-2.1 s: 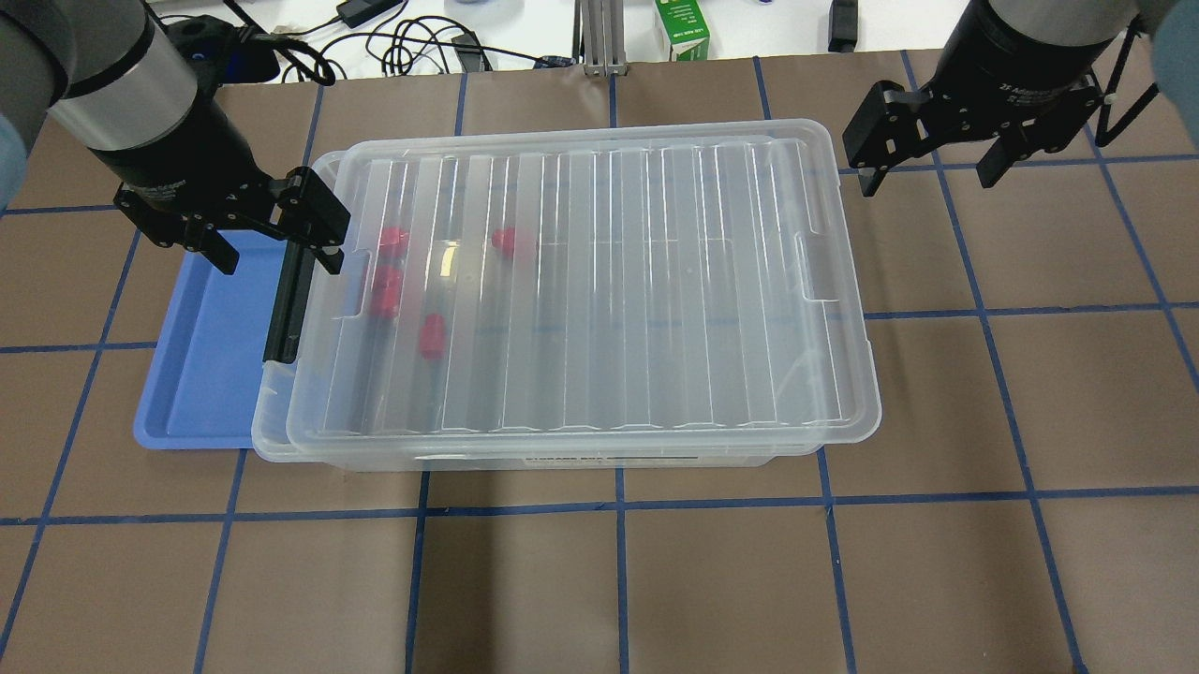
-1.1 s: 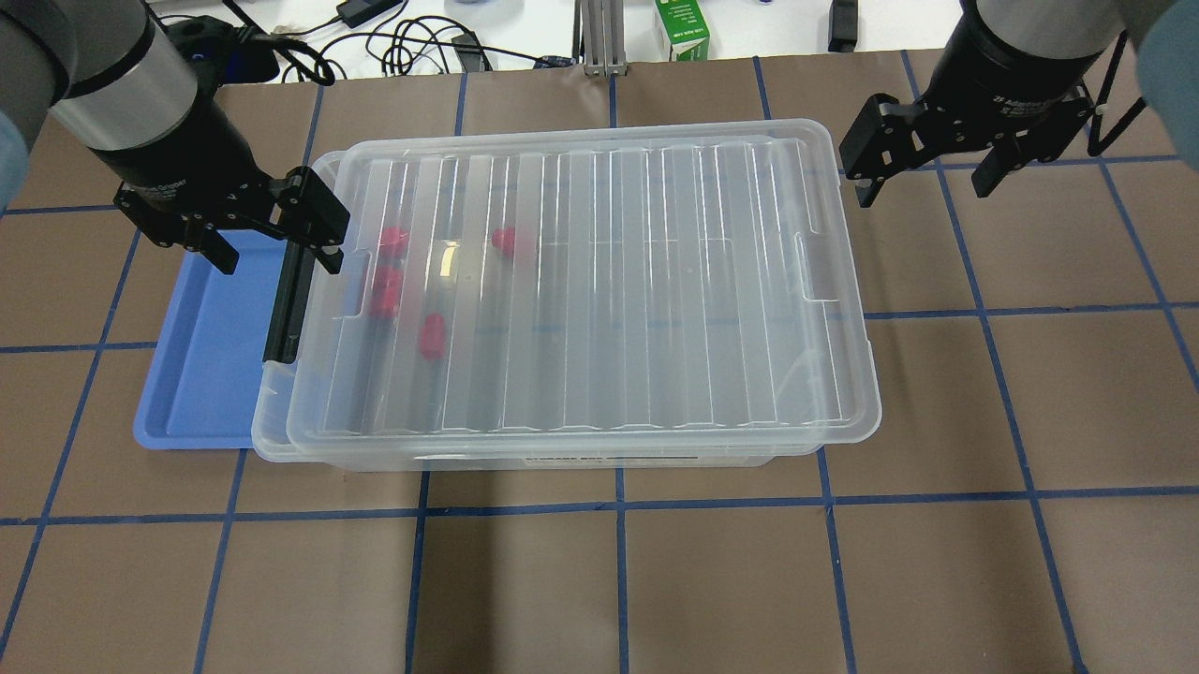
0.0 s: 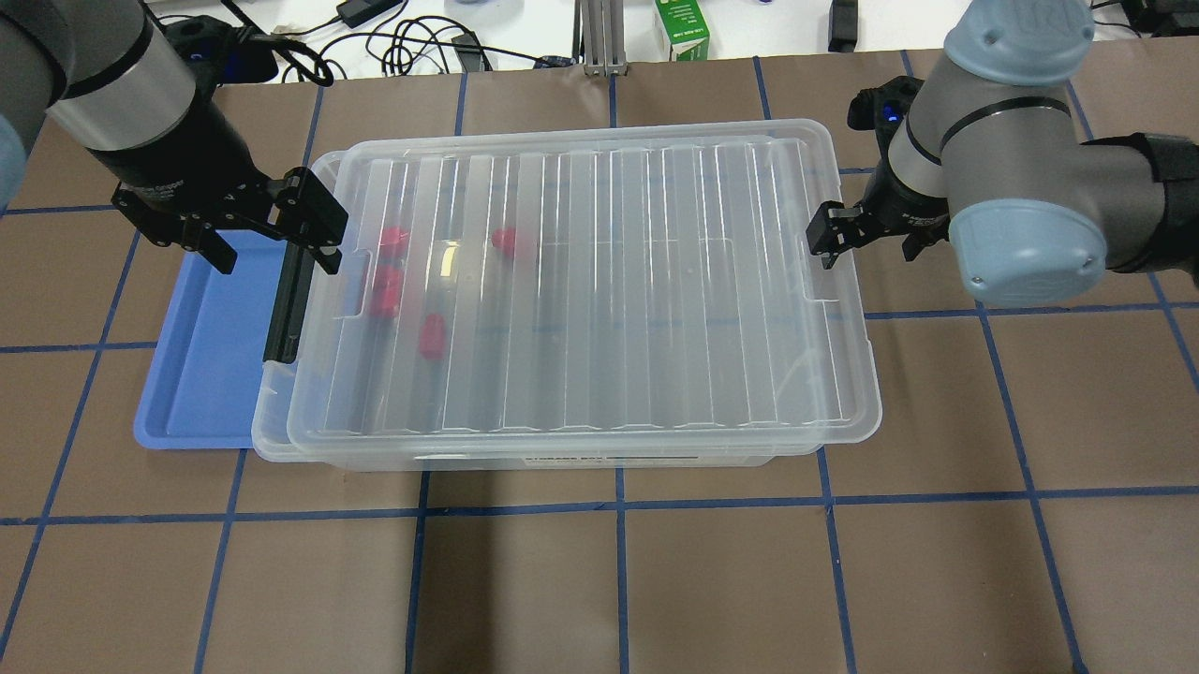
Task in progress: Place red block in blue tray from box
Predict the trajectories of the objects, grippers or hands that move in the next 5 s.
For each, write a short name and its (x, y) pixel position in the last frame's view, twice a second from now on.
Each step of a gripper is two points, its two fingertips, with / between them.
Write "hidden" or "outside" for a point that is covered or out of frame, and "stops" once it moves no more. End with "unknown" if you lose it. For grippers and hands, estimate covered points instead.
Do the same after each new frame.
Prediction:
clear plastic lid: (583, 288) (623, 286) (664, 284) (706, 283) (754, 281) (789, 281) stops
robot's left gripper: (232, 267)/(328, 266) (231, 266)/(328, 266) (230, 266)/(327, 265) (226, 274)/(322, 272) (236, 270)/(329, 266) (274, 270)/(360, 262) (327, 275)/(404, 268) (365, 301)/(427, 295) (383, 323)/(441, 317) (396, 340)/(450, 335) (407, 349)/(451, 345)
robot's right gripper: (829, 260)/(904, 253) (862, 254)/(938, 248) (912, 250)/(989, 243) (956, 249)/(1037, 243) (1004, 252)/(1087, 245) (1040, 256)/(1125, 249) (1048, 256)/(1133, 249) (1070, 241)/(1162, 233) (1139, 193)/outside (1122, 186)/outside (949, 187)/(1058, 187)

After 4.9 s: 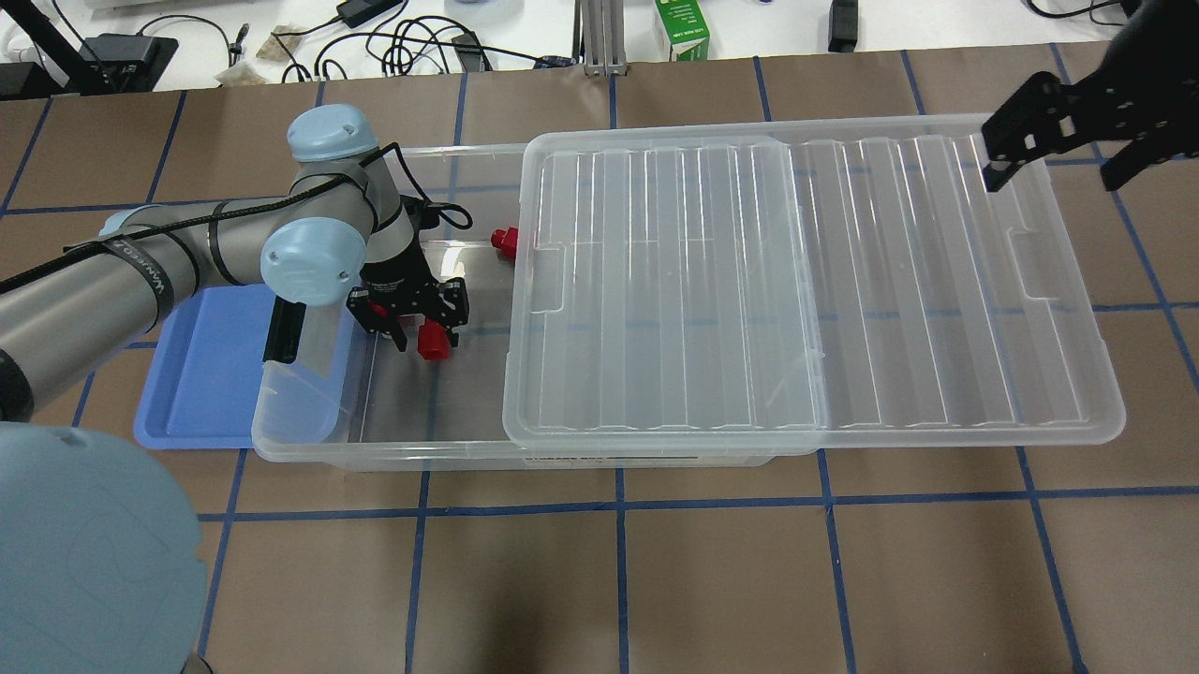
clear plastic lid: (796, 281) (796, 281) (796, 281) (796, 281) (796, 281) (796, 281) (796, 281) (796, 281) (775, 281) (710, 282) (646, 286)
red block: (433, 337) (422, 325) (410, 287) (351, 236) (238, 221) (178, 241) (206, 271) (233, 292) (249, 305) (252, 313) (256, 315)
robot's left gripper: (402, 348)/(452, 343) (416, 340)/(440, 338) (407, 300)/(433, 297) (354, 244)/(384, 241) (226, 219)/(260, 215) (161, 252)/(191, 247) (200, 280)/(227, 277) (227, 301)/(251, 298) (242, 314)/(265, 312) (244, 324)/(267, 322) (212, 310)/(271, 306)
robot's right gripper: (994, 182)/(1104, 181) (909, 194)/(1019, 195) (905, 190)/(1014, 191) (906, 189)/(1015, 190) (930, 185)/(1039, 182) (1138, 196)/outside (1148, 262)/outside (1108, 286)/(1195, 284) (1060, 276)/(1145, 274) (992, 264)/(1074, 263) (920, 253)/(1002, 254)

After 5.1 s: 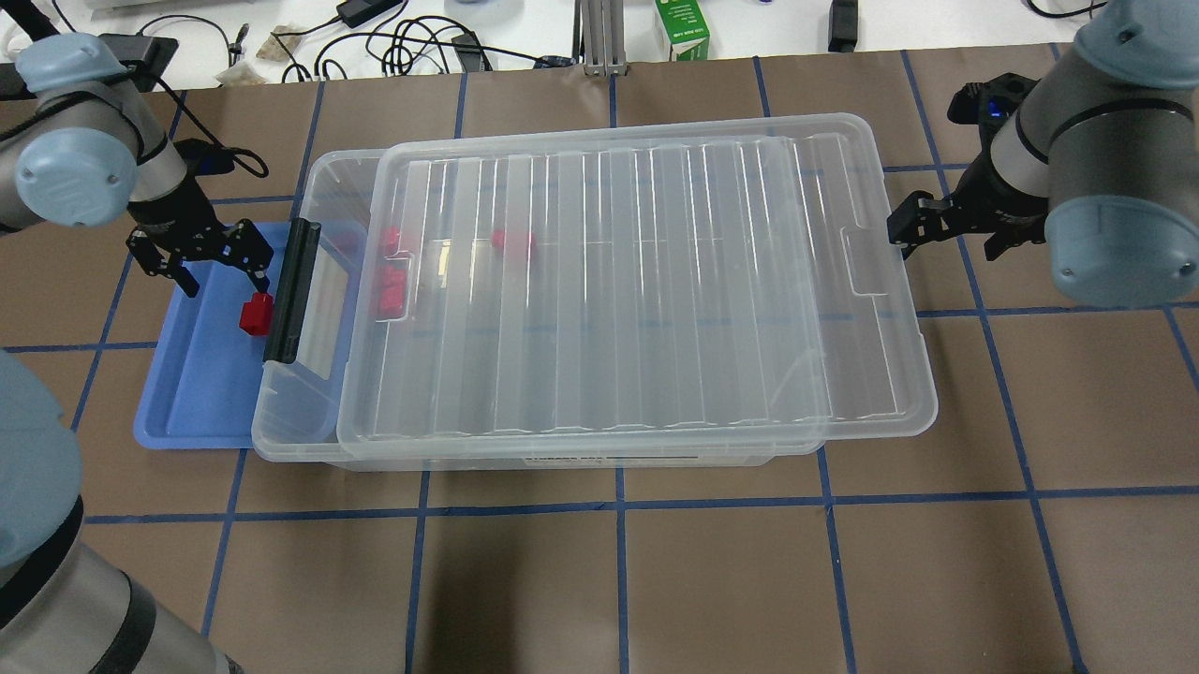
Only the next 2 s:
clear plastic lid: (629, 286) (589, 288) stops
robot's left gripper: (196, 297)/(261, 293) (127, 243)/(205, 239) (156, 213)/(246, 214) (218, 248)/(317, 250) (225, 269)/(325, 272)
robot's right gripper: (903, 251)/(984, 252) (857, 251)/(937, 251) (858, 235)/(939, 233) (890, 193)/(988, 191) (848, 192)/(956, 193)

